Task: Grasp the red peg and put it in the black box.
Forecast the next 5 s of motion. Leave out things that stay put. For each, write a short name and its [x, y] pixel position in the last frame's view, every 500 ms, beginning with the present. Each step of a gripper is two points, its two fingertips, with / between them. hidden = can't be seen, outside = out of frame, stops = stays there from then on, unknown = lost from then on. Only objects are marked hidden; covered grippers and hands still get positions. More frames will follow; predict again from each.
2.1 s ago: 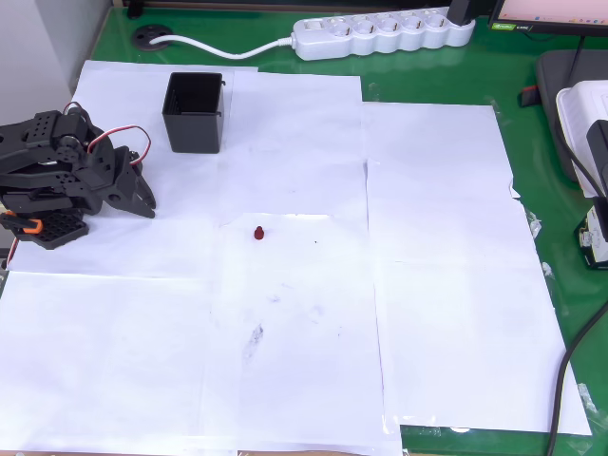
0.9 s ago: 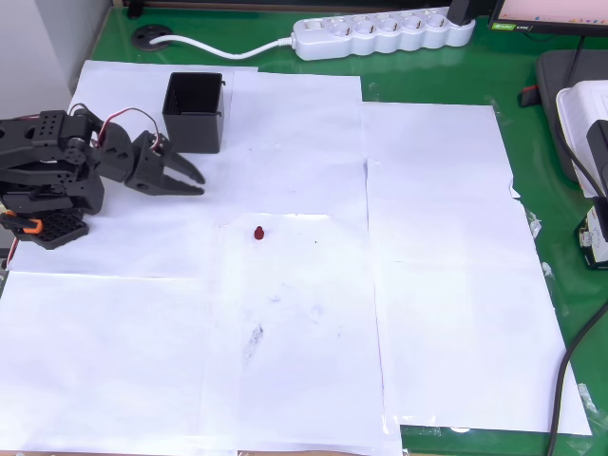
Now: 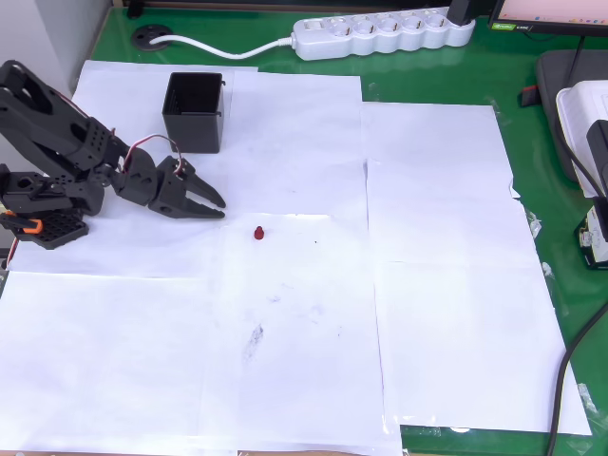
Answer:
black robot gripper: [224, 216]/[225, 206] [226, 236]/[229, 224] [235, 252]/[241, 229] [242, 259]/[251, 223] [246, 254]/[255, 215] [252, 250]/[259, 210] [258, 245]/[263, 205] [263, 239]/[265, 199] [269, 237]/[268, 194] stops

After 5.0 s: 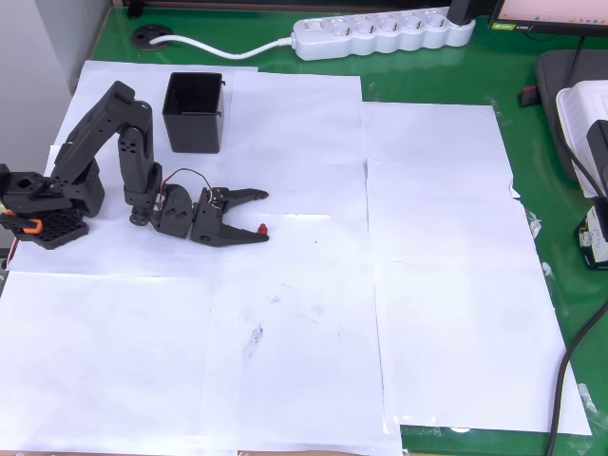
red peg: [262, 230] [262, 230] [263, 223] [265, 170] [255, 68] [204, 44] [194, 60] [199, 84] [198, 95] hidden [199, 118]
black robot gripper: [269, 238]/[268, 195] [269, 238]/[272, 206] [269, 231]/[270, 219] [271, 178]/[271, 165] [262, 76]/[259, 62] [207, 53]/[207, 39] [192, 69]/[197, 56] [192, 93]/[200, 80] [189, 104]/[200, 90] [190, 103]/[204, 85] [199, 99]/[205, 85]

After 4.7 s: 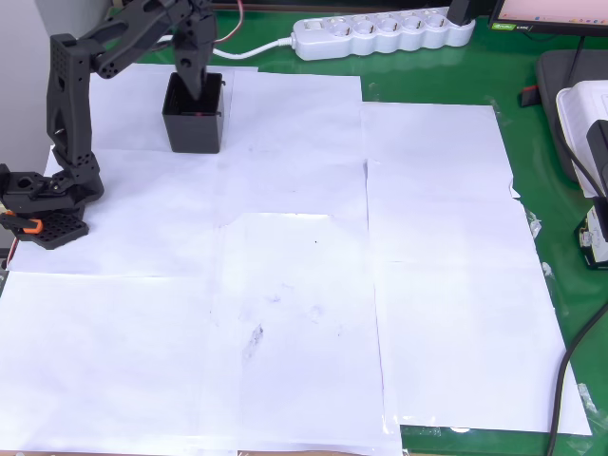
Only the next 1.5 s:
black robot gripper: [197, 99]/[203, 84] [201, 100]/[206, 86] [192, 170]/[196, 159] [160, 208]/[162, 198]

